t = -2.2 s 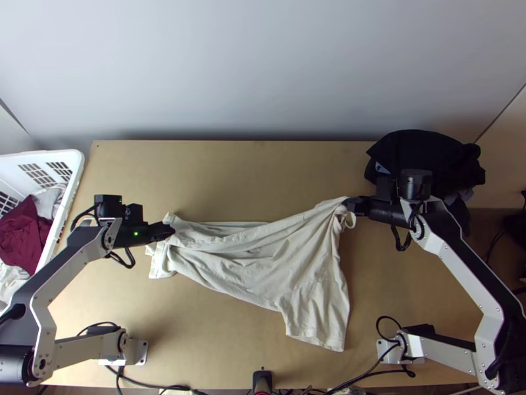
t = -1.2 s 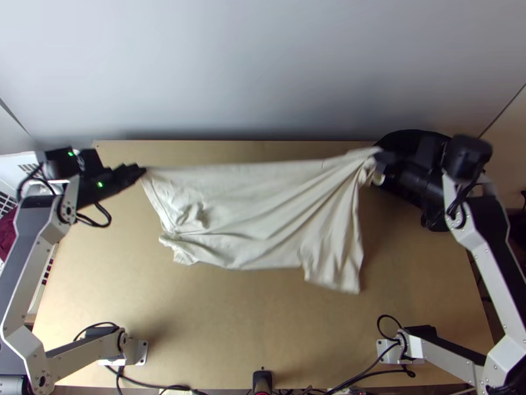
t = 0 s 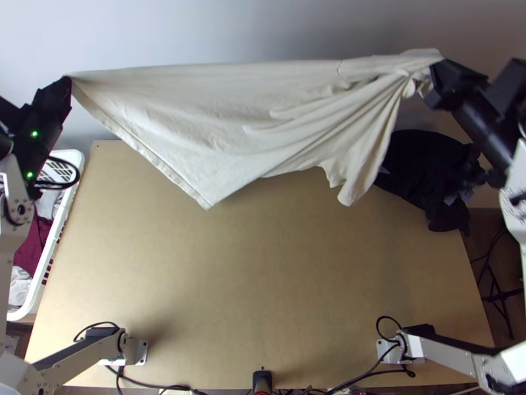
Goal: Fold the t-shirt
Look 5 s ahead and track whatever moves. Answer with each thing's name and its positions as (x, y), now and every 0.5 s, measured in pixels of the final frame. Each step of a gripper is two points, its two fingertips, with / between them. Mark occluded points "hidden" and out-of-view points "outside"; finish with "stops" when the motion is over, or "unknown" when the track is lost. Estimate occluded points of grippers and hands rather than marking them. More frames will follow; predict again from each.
cream t-shirt: (255, 122) (255, 181) (268, 264) (251, 295) (255, 281) (255, 249) (254, 243) (253, 237) stops
robot's left gripper: (67, 79)/(67, 79) (35, 116)/(35, 116) (56, 205)/(56, 205) (128, 221)/(128, 221) (154, 210)/(154, 210) (158, 202)/(158, 202) (151, 194)/(151, 194) (149, 183)/(149, 183) (154, 187)/(154, 187) (154, 190)/(154, 190) (153, 191)/(153, 191)
robot's right gripper: (429, 55)/(429, 55) (452, 135)/(452, 135) (466, 239)/(466, 239) (363, 254)/(363, 254) (332, 221)/(332, 221) (322, 165)/(322, 165) (314, 157)/(315, 156) (324, 160)/(346, 157) (319, 163)/(342, 160) (314, 170)/(336, 166) (320, 171)/(331, 169)

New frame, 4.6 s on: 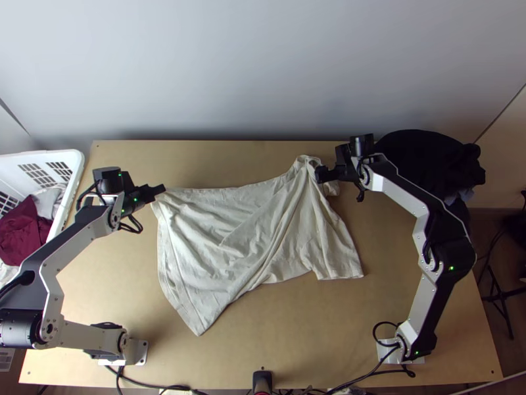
cream t-shirt: (252, 237) (252, 237) (252, 237) (252, 230) (247, 204) (248, 181) (268, 149) (272, 211) (265, 300) (262, 291) (255, 268)
robot's left gripper: (154, 190)/(154, 190) (153, 192)/(153, 192) (154, 193)/(154, 193) (151, 185)/(151, 185) (129, 153)/(129, 153) (117, 141)/(117, 141) (70, 117)/(70, 117) outside outside outside (34, 229)/(34, 229)
robot's right gripper: (314, 172)/(336, 167) (320, 171)/(331, 168) (325, 168)/(331, 167) (335, 152)/(335, 152) (361, 117)/(362, 117) (379, 92)/(379, 92) (453, 44)/(453, 44) outside outside outside (465, 215)/(465, 215)

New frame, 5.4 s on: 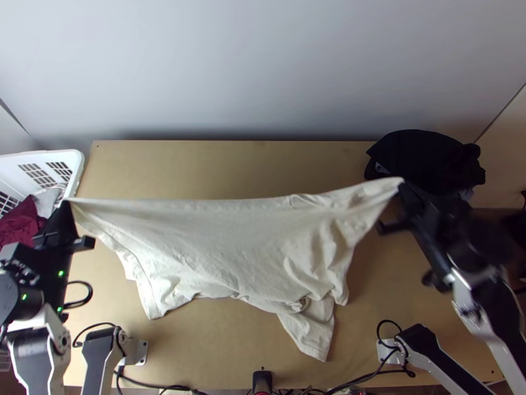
cream t-shirt: (238, 253) (240, 242) (242, 226) (244, 210) (245, 201) (245, 207) (245, 216) (247, 222) (247, 223) stops
robot's left gripper: (69, 200)/(69, 200) (106, 179)/(106, 179) (126, 152)/(126, 152) (137, 138)/(137, 138) (141, 137)/(141, 137) (133, 154)/(133, 154) (144, 172)/(144, 172) (150, 184)/(150, 184) (145, 196)/(145, 196) (136, 201)/(136, 201) (144, 213)/(144, 213)
robot's right gripper: (395, 178)/(396, 178) (370, 152)/(370, 152) (359, 124)/(359, 124) (347, 108)/(348, 108) (345, 110)/(346, 110) (349, 129)/(349, 129) (351, 151)/(351, 151) (343, 179)/(344, 179) (344, 196)/(344, 196) (345, 204)/(346, 204) (344, 211)/(344, 211)

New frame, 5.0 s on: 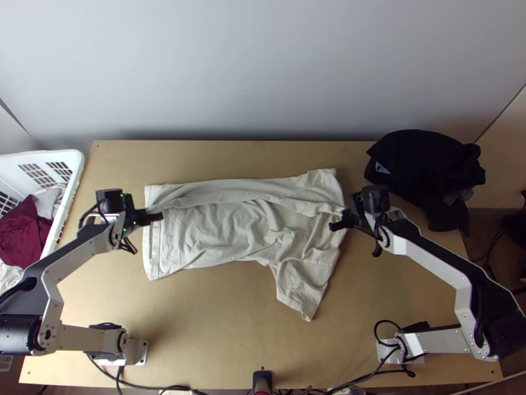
cream t-shirt: (248, 226) (248, 226) (248, 226) (248, 226) (248, 226) (248, 226) (249, 222) (250, 216) (251, 209) (251, 204) (251, 200)
robot's left gripper: (144, 213)/(144, 213) (137, 222)/(161, 220) (132, 252)/(158, 252) (139, 265)/(164, 268) (149, 272)/(172, 278) (151, 269)/(174, 274) (163, 270)/(165, 270) (156, 256)/(156, 256) (142, 224)/(142, 224) (146, 198)/(146, 198) (150, 190)/(150, 190)
robot's right gripper: (344, 211)/(344, 211) (331, 216)/(357, 208) (324, 268)/(348, 257) (318, 294)/(340, 279) (314, 304)/(334, 287) (306, 323)/(324, 304) (307, 299)/(308, 298) (315, 266)/(315, 266) (329, 224)/(329, 224) (337, 185)/(337, 185) (341, 169)/(341, 169)

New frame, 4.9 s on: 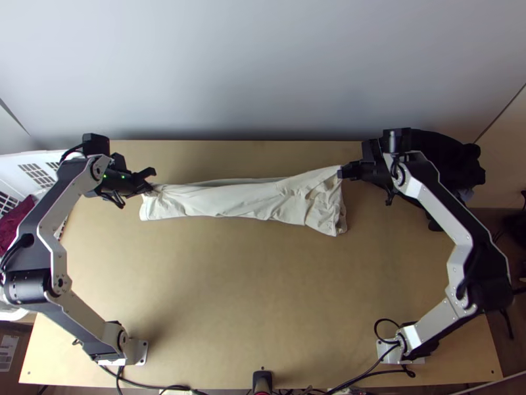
cream t-shirt: (251, 200) (251, 201) (251, 201) (251, 201) (251, 201) (252, 200) (254, 200) (245, 201) (230, 204) (239, 203) (254, 201)
robot's left gripper: (150, 190)/(150, 190) (152, 195)/(152, 195) (151, 201)/(169, 190) (131, 203)/(151, 190) (132, 213)/(149, 202) (149, 213)/(163, 200) (174, 205)/(181, 199) (148, 208)/(149, 207) (129, 214)/(130, 213) (163, 193)/(164, 192) (219, 186)/(220, 186)
robot's right gripper: (342, 169)/(342, 169) (336, 174)/(336, 174) (327, 170)/(338, 168) (330, 162)/(358, 158) (338, 169)/(367, 165) (344, 172)/(373, 170) (347, 180)/(376, 179) (346, 187)/(375, 185) (346, 193)/(374, 191) (345, 199)/(373, 197) (343, 209)/(370, 206)

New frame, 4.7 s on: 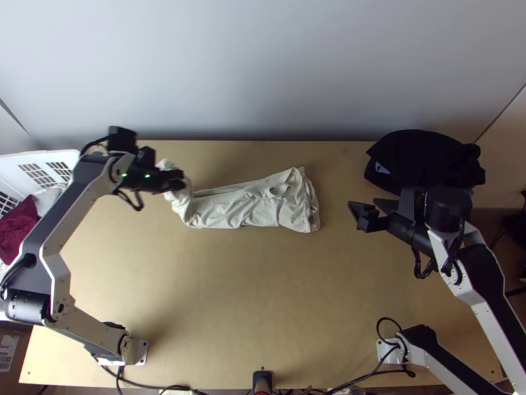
cream t-shirt: (245, 202) (261, 200) (270, 200) (276, 201) (283, 202) (283, 202) (283, 202) (282, 202) (277, 199) (274, 197) (326, 162)
robot's left gripper: (184, 187)/(185, 187) (241, 187)/(242, 186) (289, 188)/(290, 188) (309, 197)/(326, 200) (288, 176)/(313, 178) (227, 161)/(253, 160) (185, 162)/(212, 157) (151, 165)/(179, 159) (139, 166)/(167, 160) (132, 176)/(160, 171) (126, 188)/(154, 182)
robot's right gripper: (345, 203)/(372, 200) (343, 213)/(370, 211) (347, 225)/(373, 225) (349, 232)/(375, 231) (346, 233)/(371, 233) (320, 235)/(344, 236) (300, 219)/(321, 225) (302, 212)/(322, 220) (291, 193)/(308, 200) (295, 189)/(297, 190) (329, 143)/(331, 143)

